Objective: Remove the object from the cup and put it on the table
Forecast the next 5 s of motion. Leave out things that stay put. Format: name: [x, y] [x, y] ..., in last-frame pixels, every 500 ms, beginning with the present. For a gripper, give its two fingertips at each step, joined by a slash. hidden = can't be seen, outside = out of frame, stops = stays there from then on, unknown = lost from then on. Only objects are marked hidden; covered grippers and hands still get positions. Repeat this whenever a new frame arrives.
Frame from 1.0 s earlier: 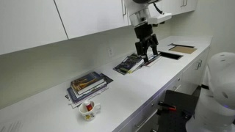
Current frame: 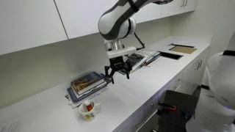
red glue stick with white cap: [89, 107] [89, 107] [89, 107] [89, 107] [89, 107] [84, 106] [76, 102] [86, 94] [109, 93] [119, 91] [121, 91]
gripper: [127, 78]/[114, 83] [113, 89]/[99, 90] [99, 97]/[86, 94] [94, 104]/[82, 100] [89, 107]/[83, 105] [84, 107]/[80, 106] [74, 103]/[69, 101] [86, 96]/[80, 95] [111, 98]/[106, 98] [120, 96]/[116, 96] [123, 91]/[119, 91]

